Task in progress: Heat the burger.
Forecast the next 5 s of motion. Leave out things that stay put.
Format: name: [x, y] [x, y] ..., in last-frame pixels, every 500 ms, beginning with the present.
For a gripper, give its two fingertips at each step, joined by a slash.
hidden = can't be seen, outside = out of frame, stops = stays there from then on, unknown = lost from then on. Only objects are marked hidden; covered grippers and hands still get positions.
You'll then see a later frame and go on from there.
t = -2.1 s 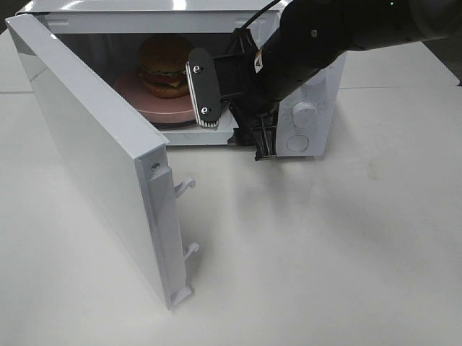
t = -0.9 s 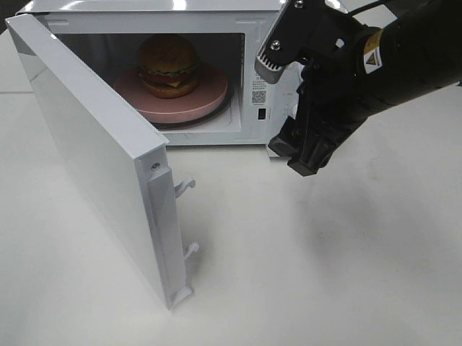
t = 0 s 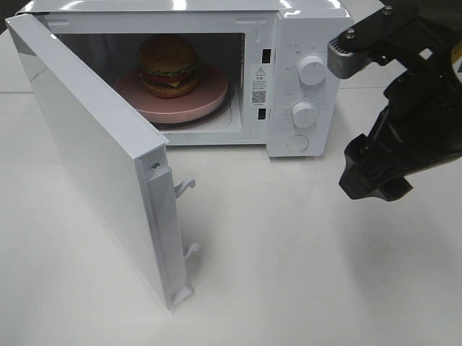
right gripper: [348, 193]/[391, 196] [401, 185]/[455, 189] [452, 187]/[461, 195] outside outside outside outside outside outside outside outside

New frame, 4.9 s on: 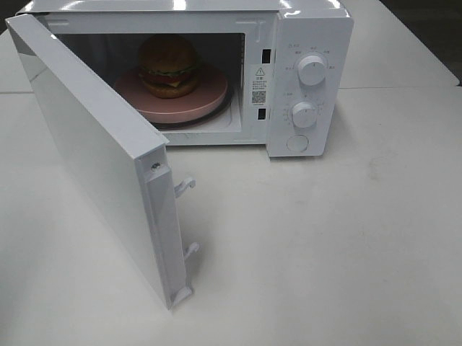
white microwave door: [101, 149] [101, 149] [101, 149] [103, 148] [120, 138] [147, 115] [155, 98] [155, 92] stops
left gripper: outside outside outside [36, 126]/[39, 136] [98, 130]/[101, 139] [144, 105]/[148, 113] [174, 78]/[180, 82] [191, 70]/[198, 74] [195, 68]/[202, 71] [177, 74]/[194, 80] [143, 136]/[202, 152]

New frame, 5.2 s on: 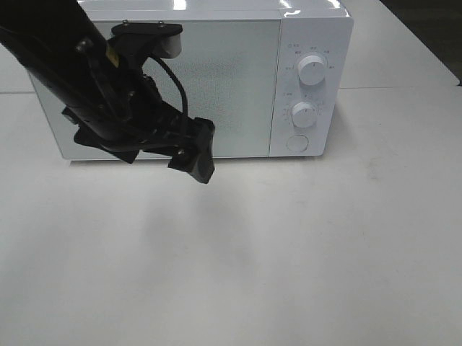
left gripper: [130, 160]/[205, 180] [16, 157]/[100, 167] outside outside outside outside outside outside outside outside outside

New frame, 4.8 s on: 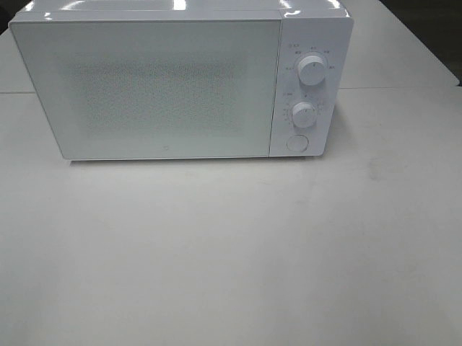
right gripper: outside outside outside [418, 130]/[451, 115] [384, 142]/[420, 135] [347, 145]/[390, 144] [317, 135]/[363, 137] [292, 127]/[339, 129] [279, 109]/[326, 111] [272, 113]/[319, 115] [274, 114]/[321, 115]

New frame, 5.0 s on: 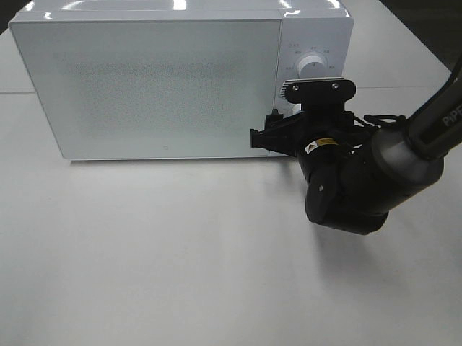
right gripper: [274, 114]/[321, 115] [279, 114]/[325, 115] [291, 113]/[316, 115] [291, 113]/[316, 115] [293, 110]/[314, 117] [298, 105]/[309, 124] [304, 103]/[302, 126] [307, 102]/[299, 126] [307, 102]/[299, 126] [309, 101]/[301, 134] [304, 115]/[302, 148]

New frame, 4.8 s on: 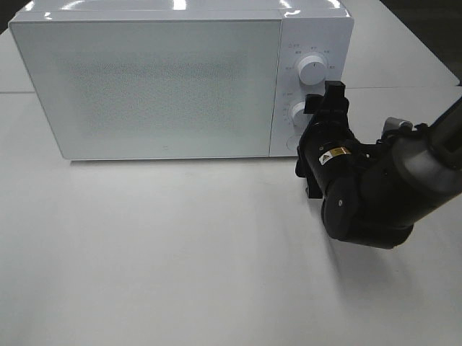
right gripper: [311, 99]/[303, 143] [293, 137]/[300, 156] [283, 182]/[301, 185] [298, 214]/[327, 212] [345, 203]/[380, 199] [408, 181]/[442, 180] outside outside outside outside outside

